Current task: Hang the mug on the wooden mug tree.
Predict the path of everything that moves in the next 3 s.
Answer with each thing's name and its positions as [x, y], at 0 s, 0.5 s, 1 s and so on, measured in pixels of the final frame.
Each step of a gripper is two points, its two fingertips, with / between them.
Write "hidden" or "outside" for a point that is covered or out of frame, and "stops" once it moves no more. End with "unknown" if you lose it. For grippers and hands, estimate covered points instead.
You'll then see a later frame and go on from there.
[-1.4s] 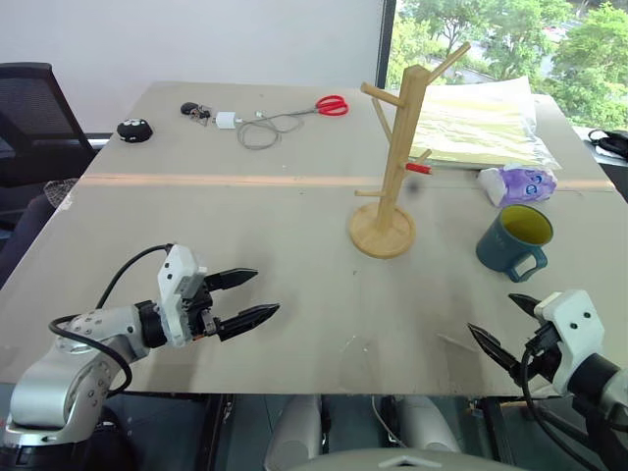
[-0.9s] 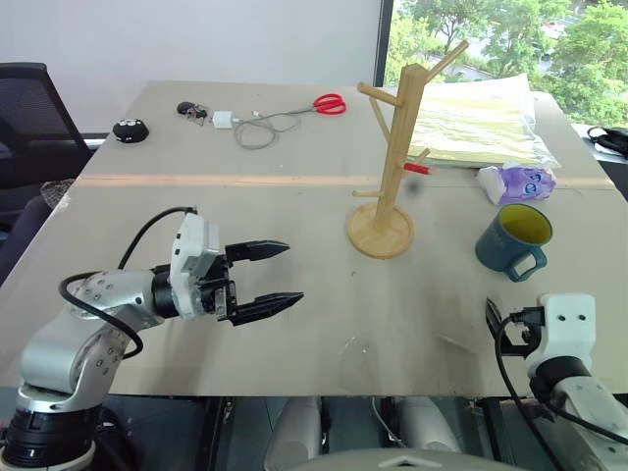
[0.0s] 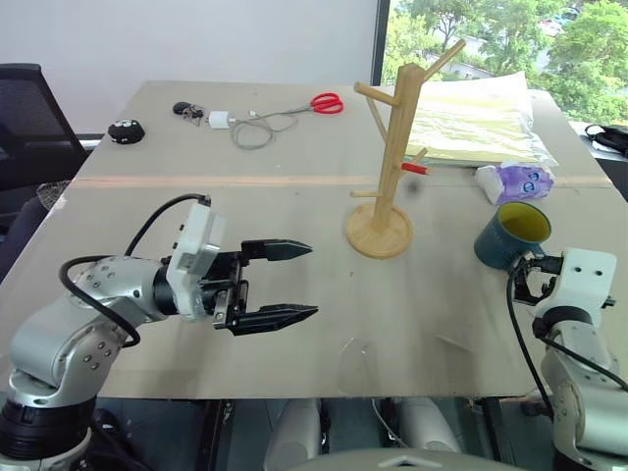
teal mug with yellow interior: [513, 241] [515, 242] [518, 244] [501, 231] [467, 210] [405, 201] [398, 204]
left gripper: [313, 250]/[319, 309] [311, 246]/[319, 304] [308, 243]/[318, 299] [300, 236]/[313, 290] [288, 231]/[302, 283] [271, 238]/[287, 289] [262, 235]/[283, 281]
right gripper: [514, 258]/[546, 255] [525, 258]/[547, 254] [536, 257]/[549, 252] [529, 237]/[537, 231] [495, 199]/[500, 191] [433, 183]/[438, 176] [433, 228]/[447, 207]

